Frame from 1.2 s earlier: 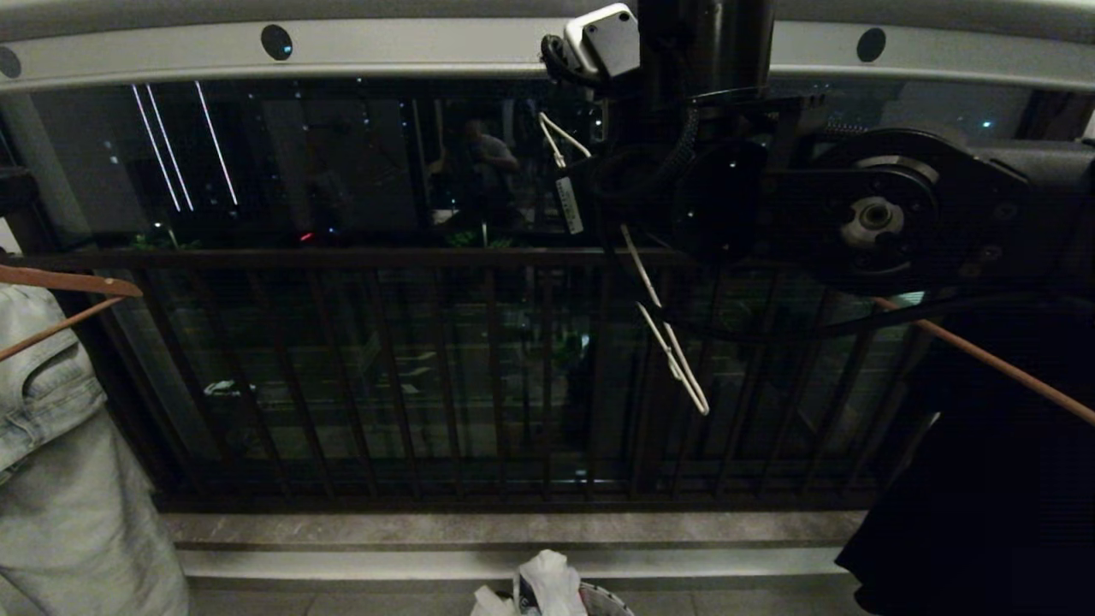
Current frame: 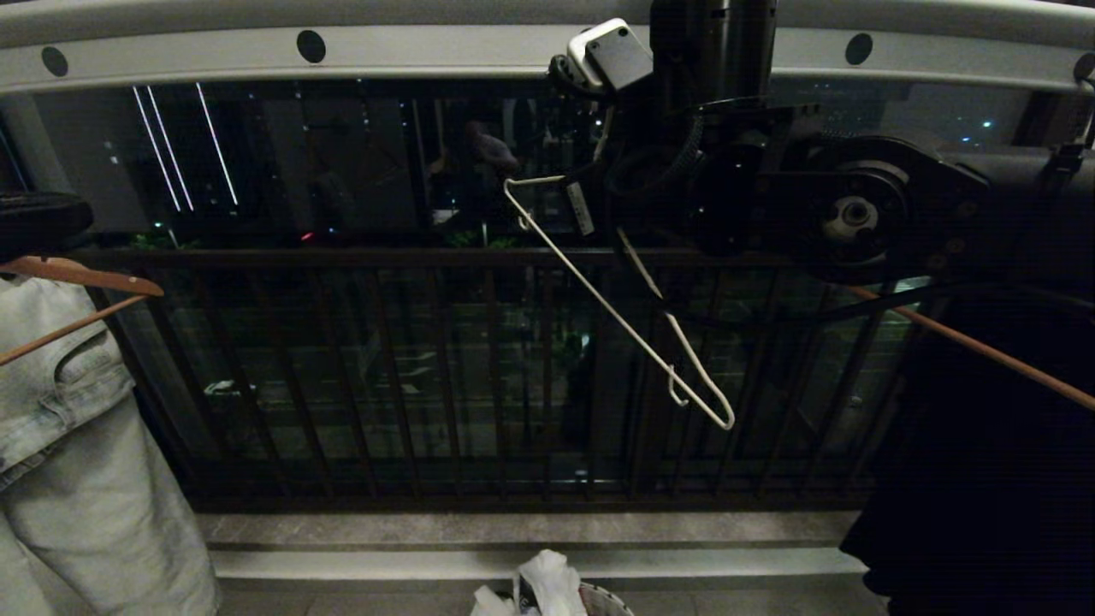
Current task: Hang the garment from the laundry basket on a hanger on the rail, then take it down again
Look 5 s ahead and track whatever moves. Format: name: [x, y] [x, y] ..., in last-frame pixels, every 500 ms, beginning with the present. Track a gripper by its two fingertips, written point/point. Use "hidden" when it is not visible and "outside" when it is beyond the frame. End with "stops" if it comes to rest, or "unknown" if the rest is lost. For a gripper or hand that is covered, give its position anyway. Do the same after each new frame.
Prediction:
white wire hanger: [611, 265] [610, 276] [600, 304] [604, 297] [611, 284] [614, 273] [605, 268] [603, 279] [611, 309] stops
robot's left gripper: [94, 201]/[99, 204] [125, 216]/[129, 219] [131, 219]/[135, 221] [155, 238]/[159, 241] [138, 267]/[142, 271] outside outside outside outside outside outside
robot's right gripper: [571, 191]/[619, 167] [555, 189]/[633, 152] [547, 198]/[645, 148] [585, 187]/[711, 120] [779, 209]/[848, 162] [1052, 246]/[1055, 245] outside outside outside outside outside

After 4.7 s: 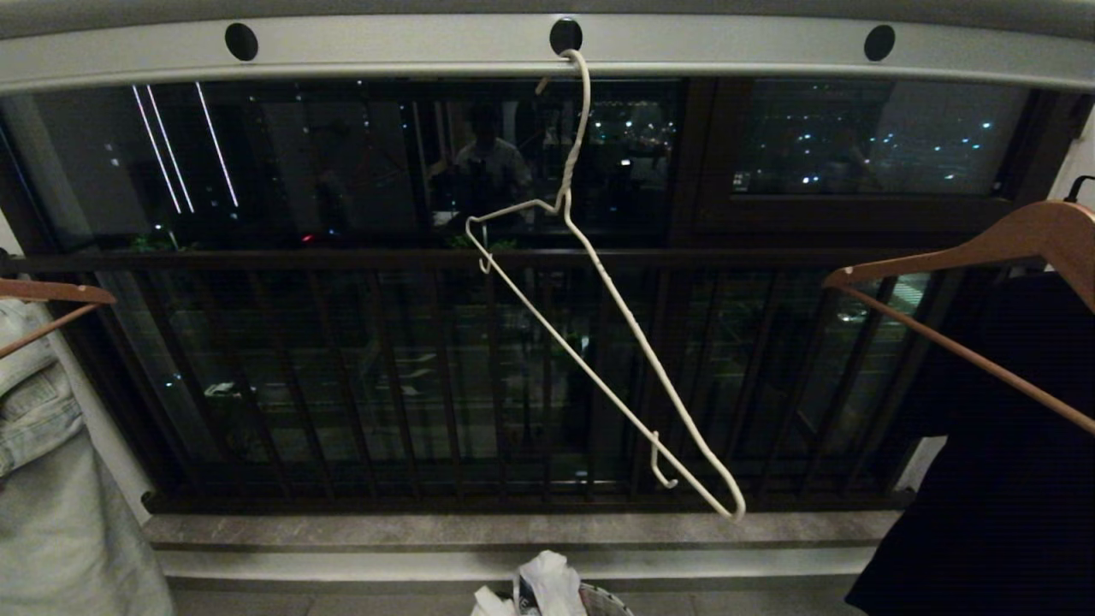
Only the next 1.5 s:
white wire hanger: [599, 311] [628, 315] [618, 308] [606, 301]

